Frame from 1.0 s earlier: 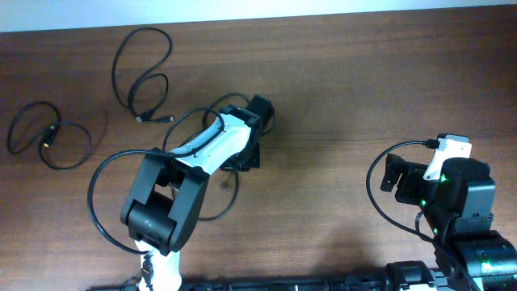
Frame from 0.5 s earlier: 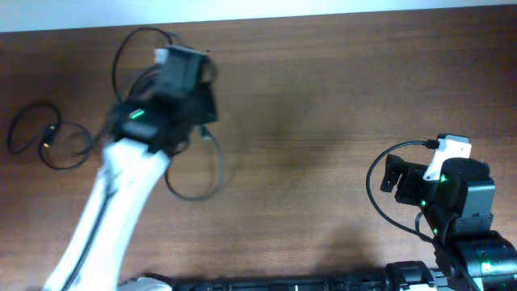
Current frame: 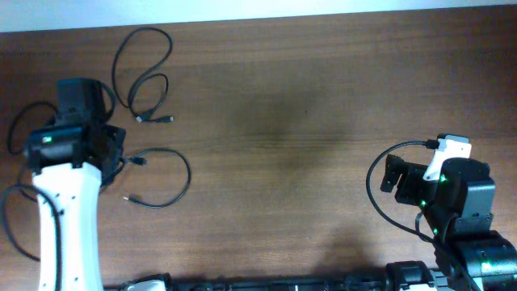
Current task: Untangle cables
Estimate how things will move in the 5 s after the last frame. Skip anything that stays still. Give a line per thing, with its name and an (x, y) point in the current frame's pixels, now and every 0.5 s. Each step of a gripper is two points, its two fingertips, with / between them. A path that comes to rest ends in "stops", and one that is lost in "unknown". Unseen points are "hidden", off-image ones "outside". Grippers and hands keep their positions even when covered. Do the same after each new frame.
black figure-eight cable: (126, 171) (124, 183) (123, 188) stops
robot's left gripper: (106, 156)/(106, 156) (148, 154)/(157, 118) (141, 129)/(192, 135) (121, 223)/(173, 224) (107, 242)/(161, 239) (109, 241)/(163, 240) (101, 228)/(157, 226) (135, 169)/(180, 169) (145, 173)/(188, 173) stops
robot's right gripper: (389, 158)/(436, 166) (382, 158)/(428, 166) (376, 150)/(420, 156) (372, 155)/(415, 161) (359, 161)/(399, 167) (359, 161)/(399, 167) (374, 156)/(418, 161) (382, 161)/(428, 165) (392, 172)/(440, 174) (394, 176)/(443, 177) (404, 195)/(453, 197)

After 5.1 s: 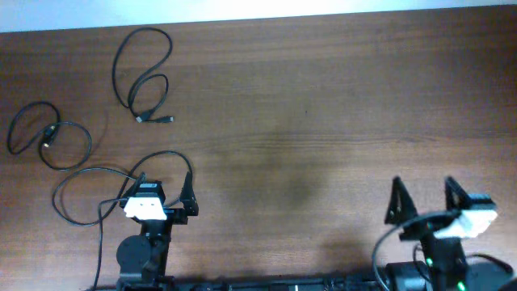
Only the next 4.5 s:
robot's right gripper: (396, 177)/(444, 178) (368, 158)/(409, 154) (360, 162)/(399, 157) stops

